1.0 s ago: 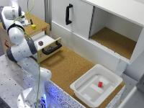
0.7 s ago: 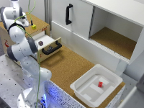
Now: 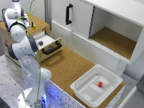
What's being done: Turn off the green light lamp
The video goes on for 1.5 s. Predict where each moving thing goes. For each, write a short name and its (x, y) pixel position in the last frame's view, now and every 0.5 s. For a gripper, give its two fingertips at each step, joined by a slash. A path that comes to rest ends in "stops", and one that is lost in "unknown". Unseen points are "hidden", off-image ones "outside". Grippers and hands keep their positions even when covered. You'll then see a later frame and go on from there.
gripper: (20, 29)/(20, 29) (22, 24)/(21, 24) (26, 24)/(18, 23) (26, 24)/(17, 23)

